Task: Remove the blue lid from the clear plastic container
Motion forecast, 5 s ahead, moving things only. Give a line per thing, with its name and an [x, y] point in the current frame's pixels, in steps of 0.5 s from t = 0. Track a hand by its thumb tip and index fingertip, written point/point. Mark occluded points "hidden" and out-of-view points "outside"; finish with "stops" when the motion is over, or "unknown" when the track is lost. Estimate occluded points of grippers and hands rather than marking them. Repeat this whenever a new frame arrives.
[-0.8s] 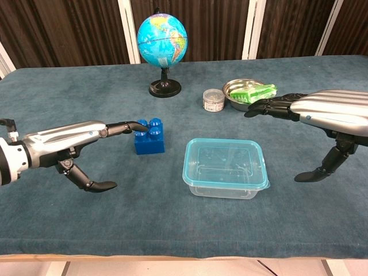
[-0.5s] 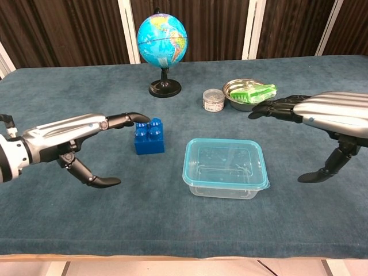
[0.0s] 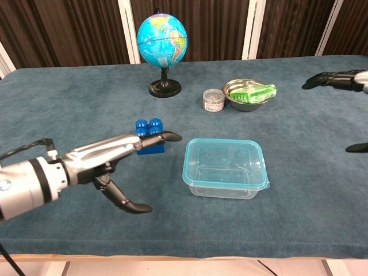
blue plastic lid: [225, 164] [225, 164] [226, 164] [228, 168] [228, 175] [225, 177] [226, 180] [223, 179] [224, 177] [225, 175] [221, 174]
clear plastic container: [225, 170] [225, 170] [225, 170] [227, 174] [227, 181] [225, 183] [225, 186] [223, 185] [224, 183] [225, 184] [221, 185]
left robot hand: [151, 209]/[182, 139] [178, 206]/[203, 136] [201, 202]/[222, 134] [209, 203]/[226, 143] [211, 206]/[227, 155] [208, 207]/[225, 157] [208, 210]/[225, 160] [206, 210]/[223, 160] [207, 210]/[224, 159] [207, 213]/[224, 161] [204, 213]/[221, 162]
right robot hand: [346, 150]/[302, 87] [354, 151]/[310, 91] [359, 152]/[315, 95] [335, 162]/[293, 111] [288, 192]/[251, 151] [264, 216]/[238, 185] [259, 216]/[245, 191] [255, 214]/[245, 188] [256, 208]/[246, 181] [256, 198]/[245, 171] [247, 195]/[237, 167]

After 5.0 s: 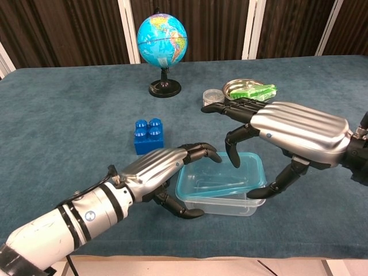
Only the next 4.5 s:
blue plastic lid: [221, 174] [220, 176] [219, 175] [219, 172] [220, 159] [243, 126] [289, 112] [310, 136] [304, 160] [304, 160]
clear plastic container: [221, 185] [221, 188] [221, 187] [221, 185] [221, 173] [217, 180] [215, 183] stops
left robot hand: [204, 213]/[221, 162] [202, 216]/[221, 164] [201, 215]/[221, 163] [201, 213]/[221, 155] [199, 198]/[217, 124] [171, 170]/[186, 103] [124, 152]/[137, 88] [92, 158]/[107, 94] [71, 168]/[90, 101] outside
right robot hand: [247, 195]/[237, 167] [246, 190]/[246, 166] [243, 190]/[249, 169] [240, 185]/[253, 169] [236, 164]/[258, 164] [260, 141]/[282, 136] [299, 126]/[321, 121] [322, 152]/[303, 115] [363, 183]/[300, 121] outside

